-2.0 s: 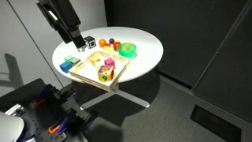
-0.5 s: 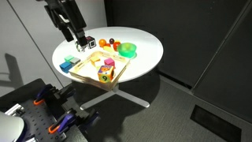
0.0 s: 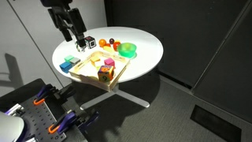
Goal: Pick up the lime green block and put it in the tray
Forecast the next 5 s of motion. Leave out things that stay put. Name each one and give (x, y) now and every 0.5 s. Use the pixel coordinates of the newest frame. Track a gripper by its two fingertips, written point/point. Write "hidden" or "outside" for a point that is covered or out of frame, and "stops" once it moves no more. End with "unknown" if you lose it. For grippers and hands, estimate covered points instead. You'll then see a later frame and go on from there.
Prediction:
gripper: (83, 47)/(70, 42) (84, 47)/(71, 42) (84, 47)/(72, 42) (84, 47)/(72, 42) (83, 47)/(70, 42) (79, 45)/(67, 40) (75, 41)/(63, 37) (74, 37)/(62, 34) stops

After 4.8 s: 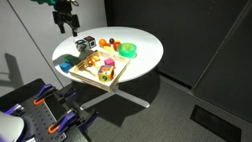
gripper: (75, 37)/(64, 34) (71, 39)/(59, 37) (67, 44)/(55, 42) (66, 49)/(55, 46) (69, 53)/(59, 50) (70, 56)/(60, 54) (70, 56)/(60, 55) stops

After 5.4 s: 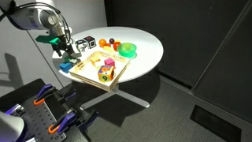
lime green block: (70, 60) (70, 60) (70, 60) (70, 60) (70, 60) (70, 60) (70, 60) (69, 59) (69, 57) (69, 54) (69, 52)
gripper: (71, 59)/(61, 57) (71, 59)/(61, 57) (71, 59)/(61, 57) (71, 59)/(61, 57) (71, 59)/(61, 57) (71, 59)/(61, 57) (71, 61)/(61, 59) (70, 61)/(64, 60) (70, 58)/(64, 57) (70, 54)/(64, 53) (69, 52)/(63, 51)

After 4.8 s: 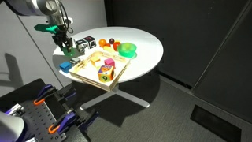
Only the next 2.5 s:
lime green block: (69, 52) (70, 53) (75, 58) (81, 61) (88, 65) (87, 65)
gripper: (69, 53)/(63, 51) (70, 54)/(64, 52) (75, 60)/(69, 58) (79, 62)/(74, 59) (78, 58)/(69, 54) (70, 54)/(61, 50)

